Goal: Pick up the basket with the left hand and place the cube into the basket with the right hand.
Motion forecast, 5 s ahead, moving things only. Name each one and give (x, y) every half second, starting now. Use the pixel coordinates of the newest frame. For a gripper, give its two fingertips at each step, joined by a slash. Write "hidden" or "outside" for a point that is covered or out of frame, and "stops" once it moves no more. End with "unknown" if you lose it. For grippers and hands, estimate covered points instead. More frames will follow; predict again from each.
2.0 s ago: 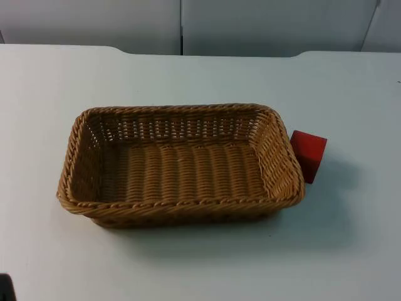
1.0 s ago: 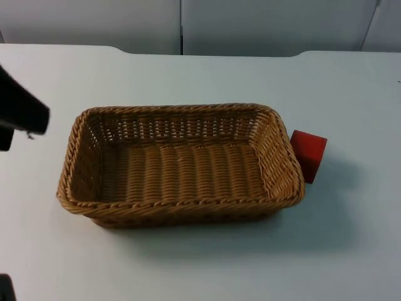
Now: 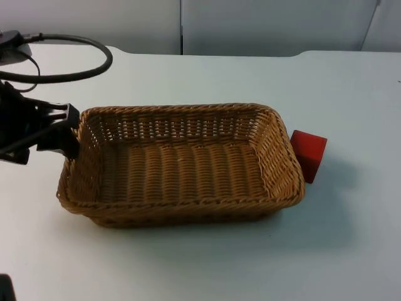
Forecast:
brown wicker basket: (180, 164) (183, 149) (186, 135) (189, 120) (185, 117) stops
left gripper: (75, 156)/(27, 162) (80, 144)/(43, 148) (86, 132)/(60, 135) (91, 120)/(76, 122) (84, 111)/(69, 113) stops
right gripper: outside outside outside outside outside outside outside outside outside (398, 153)/(368, 125) (340, 154)/(347, 129)

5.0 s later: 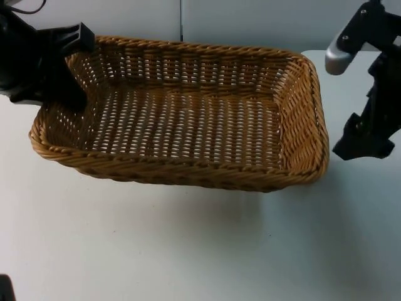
brown wicker basket: (183, 115) (179, 110) (170, 118) (173, 114) (174, 110) (174, 110) (174, 111) (173, 113) (177, 117) (193, 129) (202, 140)
red cube: hidden (306, 156) (308, 155) hidden hidden (224, 53) (206, 85) (191, 126) (195, 130) (207, 141) (214, 150)
left gripper: (82, 108)/(67, 111) (80, 103)/(65, 107) (77, 103)/(63, 105) (77, 102)/(63, 105) (78, 102)/(63, 105) (78, 102)/(63, 105) (77, 102)/(63, 105) (77, 103)/(63, 105) (84, 108)/(69, 110) (103, 122)/(89, 124) outside
right gripper: (340, 154)/(347, 129) (309, 179)/(318, 147) (310, 179)/(315, 152) outside outside (219, 88)/(236, 60) (214, 97)/(225, 68) (216, 103)/(221, 73) outside outside outside

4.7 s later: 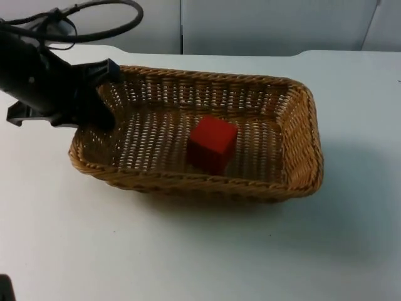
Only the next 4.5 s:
brown wicker basket: (199, 134) (205, 145) (210, 155) stops
red cube: (212, 145) (216, 153) (221, 161) stops

